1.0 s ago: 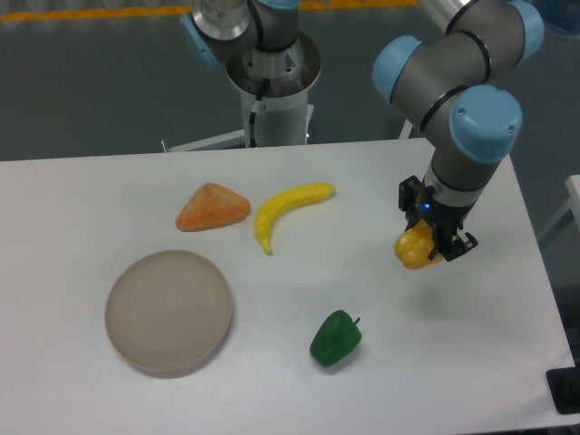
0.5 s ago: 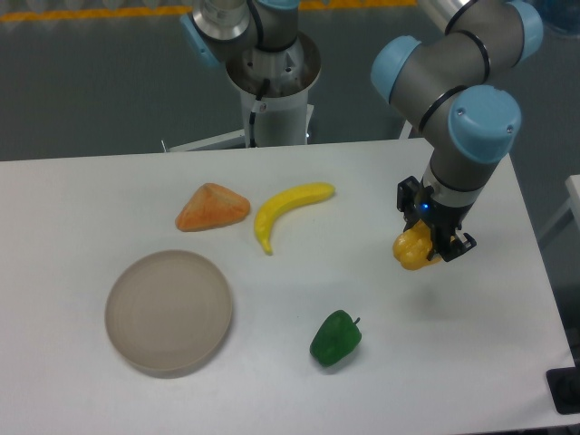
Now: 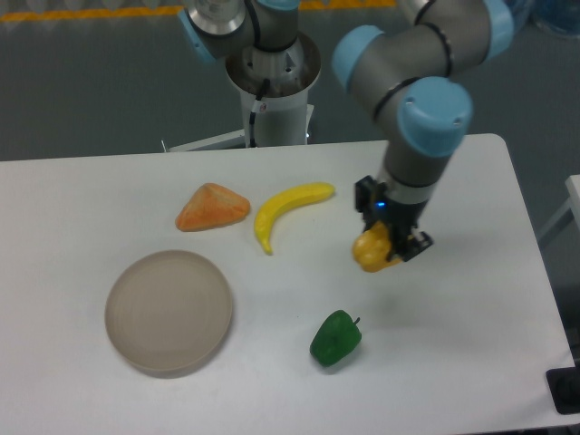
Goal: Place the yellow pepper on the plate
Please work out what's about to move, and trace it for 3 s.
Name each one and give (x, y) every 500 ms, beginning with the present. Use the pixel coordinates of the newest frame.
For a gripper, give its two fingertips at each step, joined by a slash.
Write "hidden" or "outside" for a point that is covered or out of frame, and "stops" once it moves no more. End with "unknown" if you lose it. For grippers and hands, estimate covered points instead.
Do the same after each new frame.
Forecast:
yellow bell pepper: (376, 248) (260, 278) (166, 302) (161, 303) stops
gripper: (382, 246)/(378, 242) (263, 273)/(259, 270) (167, 299)/(164, 295) (168, 306)/(155, 288) (177, 318)/(149, 280) (291, 297)/(255, 263) (381, 270)/(347, 232)

